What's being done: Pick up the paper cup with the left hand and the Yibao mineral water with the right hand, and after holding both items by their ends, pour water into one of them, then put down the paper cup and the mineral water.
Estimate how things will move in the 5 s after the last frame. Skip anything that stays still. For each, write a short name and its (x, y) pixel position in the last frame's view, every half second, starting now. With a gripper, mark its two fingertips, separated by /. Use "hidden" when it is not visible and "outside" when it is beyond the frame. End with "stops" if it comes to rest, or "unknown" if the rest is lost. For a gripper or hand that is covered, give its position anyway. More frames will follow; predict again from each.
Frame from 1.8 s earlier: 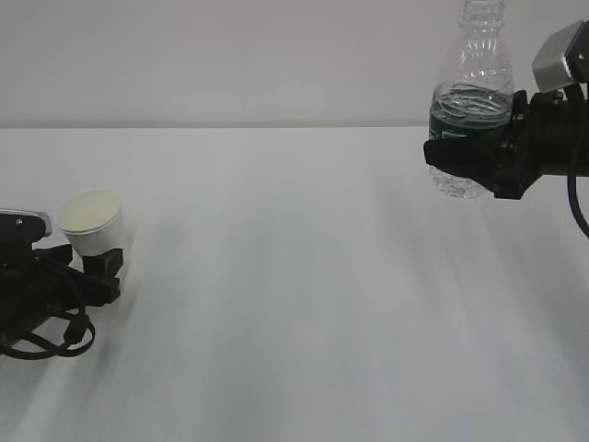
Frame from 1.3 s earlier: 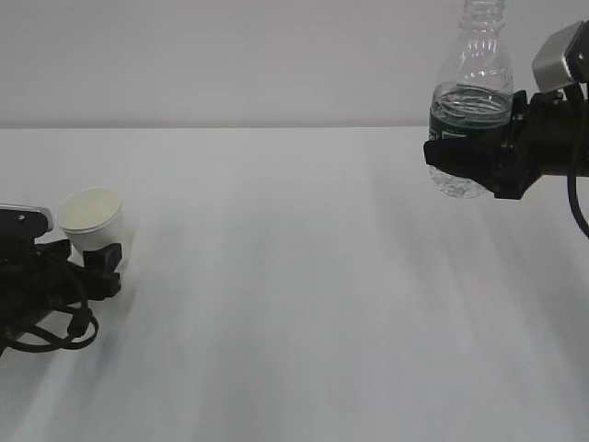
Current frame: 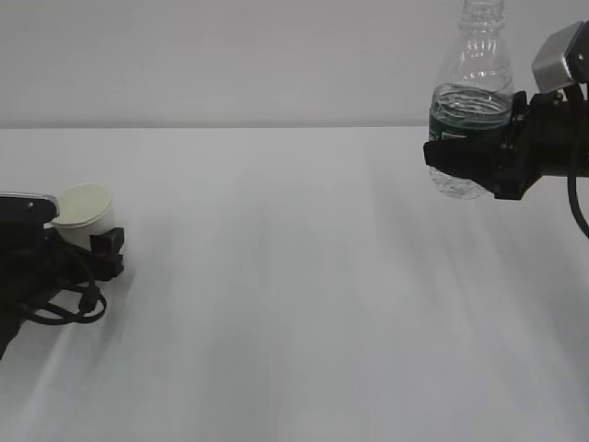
white paper cup: (88, 224) (89, 223) (90, 223) (94, 218) (111, 192) (136, 186) (167, 192) (187, 196) (240, 210) (306, 211) (335, 229)
clear water bottle with green label: (471, 105) (471, 105) (471, 106) (471, 106) (471, 107) (471, 108) (470, 110) (470, 111) (478, 101) (488, 91) (474, 97)
robot's left gripper: (73, 232)/(119, 234) (85, 232)/(128, 234) (86, 231)/(127, 233) (92, 231)/(126, 233) (113, 202)/(145, 208) (158, 189)/(185, 200) (195, 202)/(215, 218) (213, 198)/(228, 221) (272, 228)/(286, 258) (339, 218)/(356, 254) (370, 243)/(388, 284)
robot's right gripper: (425, 155)/(442, 131) (425, 155)/(442, 132) (425, 155)/(442, 132) (425, 155)/(442, 132) (425, 156)/(442, 133) (425, 156)/(442, 133) (425, 160)/(441, 136) (422, 165)/(437, 142) (430, 157)/(443, 131) (438, 151)/(451, 120) (421, 167)/(431, 131)

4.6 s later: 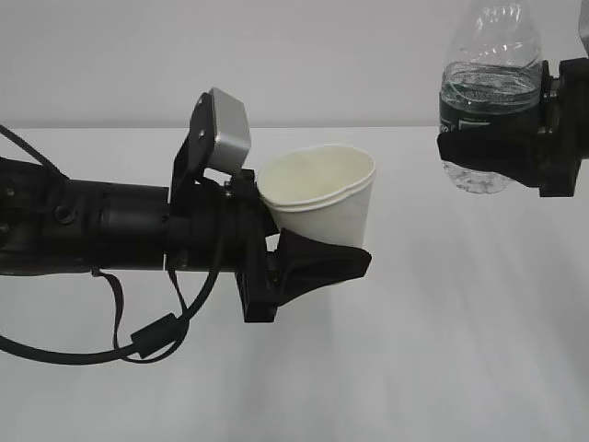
white paper cup: (319, 211) (339, 233) (345, 253) (362, 271) (363, 272) (367, 249) (373, 233) (378, 248) (378, 255) stops
clear water bottle with green label: (491, 89) (470, 99) (467, 100) (453, 106) (451, 107) (450, 108) (451, 109) (452, 115) (453, 118) (453, 116) (453, 112)
robot's left gripper: (346, 221)/(363, 257) (370, 243)/(388, 284) (371, 263)/(385, 309) (390, 281)/(404, 332) (388, 281)/(403, 332) (394, 247)/(410, 294) (396, 246)/(413, 292) (407, 262)/(421, 312) (405, 269)/(418, 320) stops
robot's right gripper: (439, 149)/(452, 117) (421, 168)/(431, 131) (427, 167)/(437, 127) (418, 170)/(426, 128) (418, 172)/(424, 126) (419, 173)/(421, 124) (417, 163)/(418, 111) (421, 156)/(420, 104) (424, 152)/(421, 100) (423, 137)/(422, 85) (424, 128)/(422, 76)

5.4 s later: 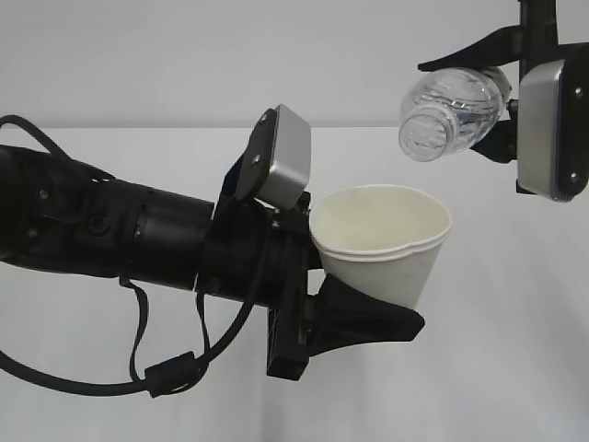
white paper cup: (378, 257) (380, 260) (381, 260) (381, 261) (380, 268) (378, 280) stops
clear water bottle with green label: (453, 110) (452, 95) (451, 98) (446, 102) (429, 110) (429, 110) (430, 110) (430, 112) (430, 109) stops
robot's left gripper: (404, 270)/(417, 320) (407, 273)/(419, 325) (410, 274)/(421, 326) (410, 274)/(421, 327) (409, 284)/(419, 336) (407, 296)/(414, 350) stops
robot's right gripper: (425, 124)/(422, 72) (422, 107)/(421, 52) (420, 106)/(418, 52) (412, 106)/(409, 52) (399, 110)/(394, 56) (399, 109)/(395, 55) (400, 109)/(395, 55) (400, 108)/(395, 55) (400, 105)/(395, 52) stops

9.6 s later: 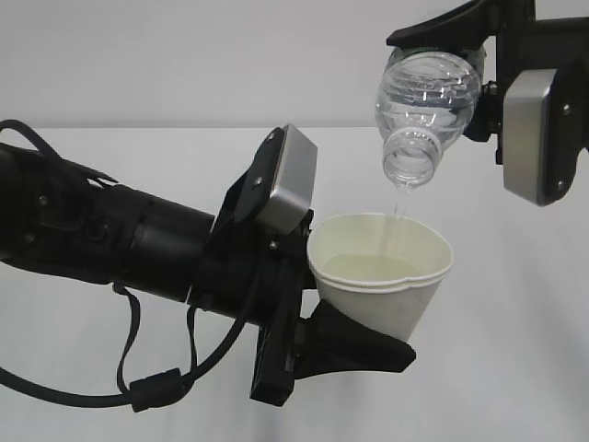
clear water bottle with green label: (428, 107) (428, 107) (428, 106) (428, 106) (428, 106) (427, 106) (427, 105) (427, 103) (427, 98) (427, 83) (427, 60)
robot's right gripper: (399, 97)/(392, 44) (399, 97)/(392, 44) (399, 97)/(392, 44) (399, 97)/(392, 44) (398, 97)/(392, 43) (397, 96)/(391, 43) (396, 97)/(390, 43) (395, 97)/(390, 42) (394, 97)/(390, 42) (391, 91)/(390, 33) (389, 83)/(393, 22)

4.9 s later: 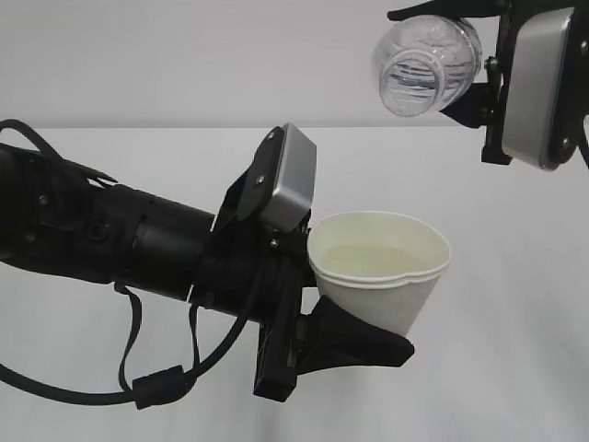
clear water bottle with green label: (427, 64) (429, 48) (431, 33) (432, 18) (434, 5) (435, 0) (436, 0) (438, 0) stops
robot's right gripper: (390, 83)/(393, 22) (388, 83)/(395, 22) (388, 79)/(397, 18) (388, 73)/(400, 13) (386, 71)/(401, 15) (385, 69)/(402, 17) (384, 67)/(403, 19) (384, 65)/(403, 21) (384, 62)/(404, 25) (383, 60)/(404, 29) (383, 57)/(404, 32)

